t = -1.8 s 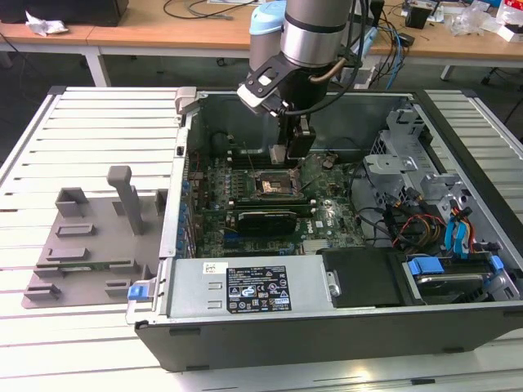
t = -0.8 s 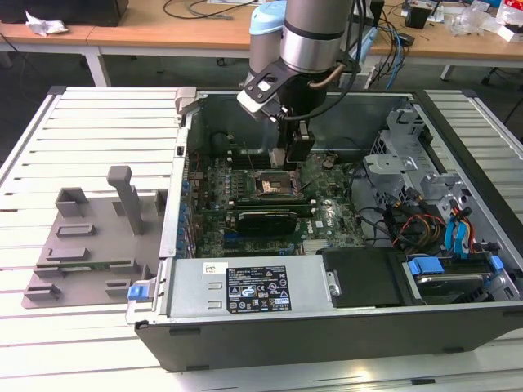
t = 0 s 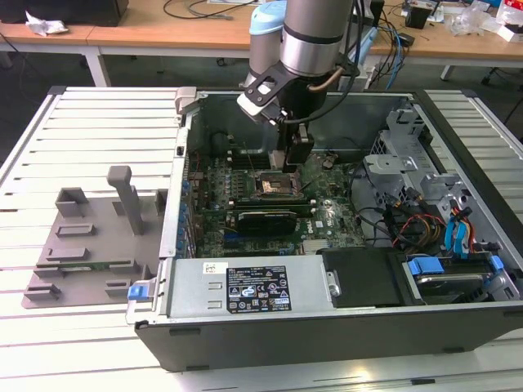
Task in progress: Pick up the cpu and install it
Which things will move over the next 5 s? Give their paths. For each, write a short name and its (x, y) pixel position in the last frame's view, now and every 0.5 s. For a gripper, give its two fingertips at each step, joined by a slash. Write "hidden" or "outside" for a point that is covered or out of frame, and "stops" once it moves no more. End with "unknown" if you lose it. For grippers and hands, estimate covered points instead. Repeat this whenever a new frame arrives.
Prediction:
silver square CPU: (284, 159) (284, 161) (284, 163) (283, 165) (282, 167) (281, 169) (281, 171) (280, 173) (279, 175) stops
gripper: (287, 176)/(282, 157) (287, 178)/(282, 160) (286, 179)/(282, 161) (286, 181)/(282, 163) (286, 184)/(281, 165) (284, 184)/(280, 166) (280, 186)/(276, 168) (280, 187)/(276, 170) (280, 190)/(276, 172) stops

